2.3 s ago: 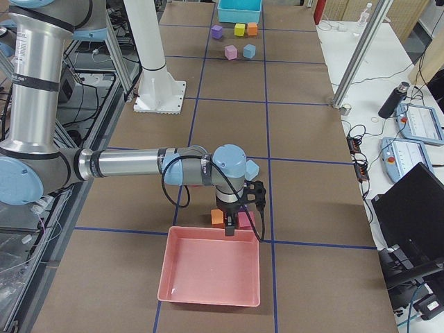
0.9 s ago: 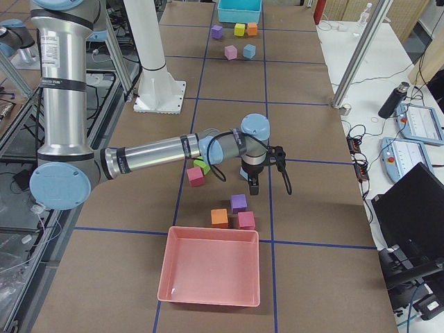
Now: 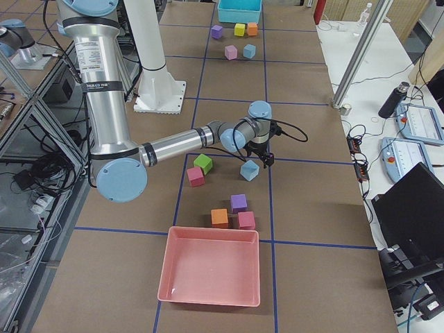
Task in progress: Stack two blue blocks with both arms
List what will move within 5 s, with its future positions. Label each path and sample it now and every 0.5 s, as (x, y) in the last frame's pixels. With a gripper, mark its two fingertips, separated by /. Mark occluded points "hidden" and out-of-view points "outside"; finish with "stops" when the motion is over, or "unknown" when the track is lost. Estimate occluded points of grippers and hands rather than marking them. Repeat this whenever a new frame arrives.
light blue block: (250, 170) (249, 170) (248, 171) (248, 171) (250, 162) (251, 152) (246, 130) (242, 107) (239, 94) stops
robot's right gripper: (250, 157)/(265, 167) (247, 161)/(261, 172) (243, 160)/(256, 172) (241, 165)/(253, 177) (242, 167)/(250, 175) (248, 140)/(253, 148) (244, 108)/(244, 115) (238, 94)/(237, 100) stops

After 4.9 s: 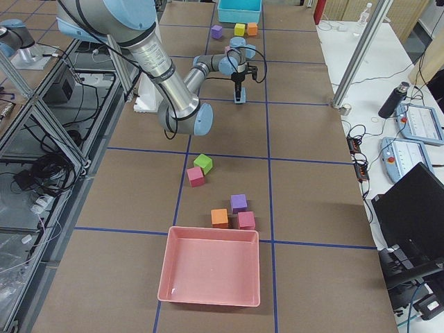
robot's left gripper: outside outside outside outside/(261, 3) (265, 13)/(259, 18) (260, 27)/(254, 32) (255, 38)/(249, 44) (253, 45)/(248, 51) (252, 50)/(247, 56) (251, 54)/(246, 60) (252, 56)/(248, 60)
robot's right gripper: (238, 96)/(238, 102) (241, 87)/(241, 97) (260, 80)/(259, 92) (284, 106)/(287, 121) (280, 160)/(288, 178) (250, 208)/(258, 231) (244, 213)/(251, 237) stops

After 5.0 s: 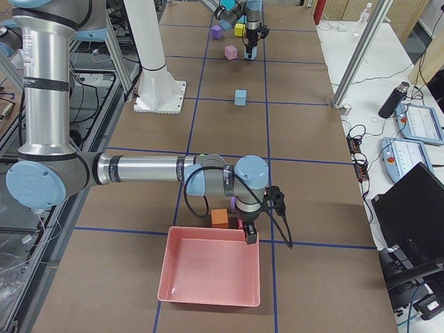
light blue block: (250, 52) (254, 60) (251, 69) (244, 80) (239, 88) stops
robot's left gripper: (252, 56)/(249, 60) (256, 64)/(255, 68) (248, 77)/(248, 82) (240, 88)/(240, 95) (240, 89)/(240, 96) (241, 90)/(241, 96) (242, 89)/(241, 97) (247, 82)/(247, 91) (257, 64)/(256, 71) (262, 42)/(258, 48) (263, 14)/(258, 20)
robot's right gripper: (243, 216)/(249, 240) (243, 216)/(248, 240) (242, 216)/(247, 241) (240, 217)/(245, 242) (239, 218)/(245, 242) (239, 218)/(245, 242) (239, 218)/(244, 242) (239, 218)/(244, 242) (239, 218)/(244, 243) (237, 220)/(242, 244) (236, 220)/(241, 245)

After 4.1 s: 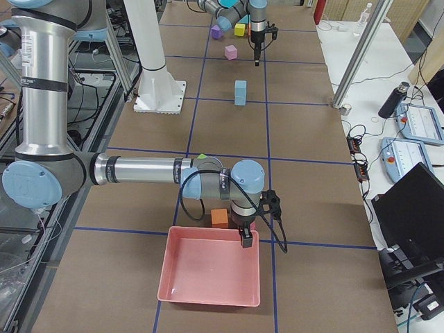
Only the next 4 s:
robot's left gripper: (257, 61)/(256, 68) (262, 38)/(258, 44) (263, 11)/(257, 17) outside/(253, 1) stops

